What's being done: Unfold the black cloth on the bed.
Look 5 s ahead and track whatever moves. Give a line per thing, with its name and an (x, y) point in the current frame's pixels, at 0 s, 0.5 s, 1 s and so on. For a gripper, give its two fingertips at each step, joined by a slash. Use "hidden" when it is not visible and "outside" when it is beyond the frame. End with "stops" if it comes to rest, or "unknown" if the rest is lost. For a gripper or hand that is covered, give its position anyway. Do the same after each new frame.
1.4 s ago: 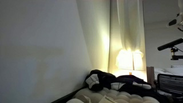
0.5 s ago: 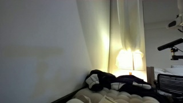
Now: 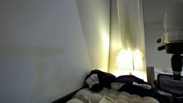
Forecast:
gripper: (176, 76)/(177, 79) (164, 81)/(159, 85) (157, 85)/(150, 89) (153, 90)/(147, 95) (150, 90)/(143, 96) (148, 93)/(142, 98) (143, 94)/(142, 96) (140, 82)/(140, 82) (146, 69)/(146, 69) (151, 68)/(148, 69) (155, 81)/(150, 86)

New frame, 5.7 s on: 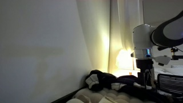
black argyle sweater: (122, 85) (122, 85) (122, 85) (122, 85) (122, 85) (125, 83) (135, 79) (138, 77) (142, 81) (149, 88) (153, 89)
gripper: (149, 86)/(144, 92) (146, 89)/(145, 96) (145, 92)/(144, 100) (143, 93)/(142, 99) (144, 99)/(144, 100) (142, 84)/(142, 85) (158, 61)/(158, 61) (181, 50)/outside outside outside outside

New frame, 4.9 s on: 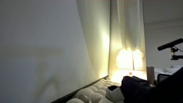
black argyle sweater: (152, 89) (157, 90) (158, 92) (158, 93) (159, 93) (162, 88) (165, 80) (165, 76) (162, 65) (155, 65) (143, 71)
gripper: outside outside outside outside outside outside outside outside outside (119, 16)/(119, 15) (109, 22)/(108, 22)

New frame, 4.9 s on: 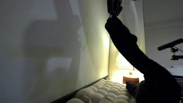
black argyle sweater: (147, 70) (134, 73) (127, 72) (120, 70) (113, 69) (109, 66) (106, 63) (105, 64) (110, 74) (114, 83) (118, 90)
gripper: (111, 23)/(110, 23) (105, 21)/(104, 21) (102, 20)/(101, 20) (102, 8)/(101, 8) (112, 3)/(111, 3) (106, 6)/(105, 6) outside outside outside outside (134, 22)/(130, 20)

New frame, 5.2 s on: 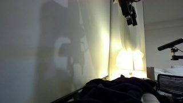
gripper: (134, 26)/(130, 24) (134, 26)/(130, 24) (134, 27)/(129, 26) (133, 32)/(129, 32) (133, 34)/(129, 34) (131, 33)/(130, 33) (129, 31)/(130, 33) (128, 32)/(129, 35) stops

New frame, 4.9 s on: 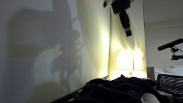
gripper: (128, 33)/(129, 35) (128, 33)/(129, 36) (128, 31)/(129, 34) (127, 23)/(130, 26) (127, 24)/(130, 26) (125, 40)/(129, 41) (127, 52)/(131, 55) (130, 59)/(133, 63) (122, 63)/(123, 67) (114, 65)/(112, 69) (116, 71)/(114, 76)

